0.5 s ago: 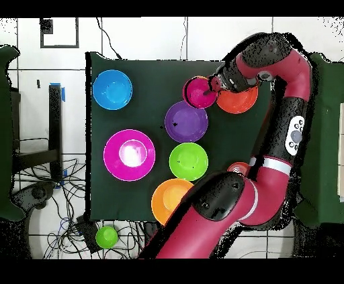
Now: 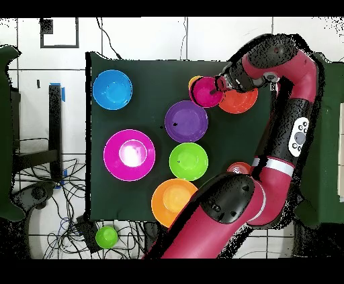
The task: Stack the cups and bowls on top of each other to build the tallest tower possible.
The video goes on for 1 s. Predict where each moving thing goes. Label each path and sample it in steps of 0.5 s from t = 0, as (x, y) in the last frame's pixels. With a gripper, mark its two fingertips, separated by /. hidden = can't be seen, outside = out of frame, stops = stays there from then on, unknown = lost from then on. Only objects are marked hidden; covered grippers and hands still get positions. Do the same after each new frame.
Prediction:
small pink bowl: (207, 92) (210, 88) (211, 80)
gripper: (213, 92)/(213, 92) (217, 89)/(217, 89) (218, 78)/(218, 78)

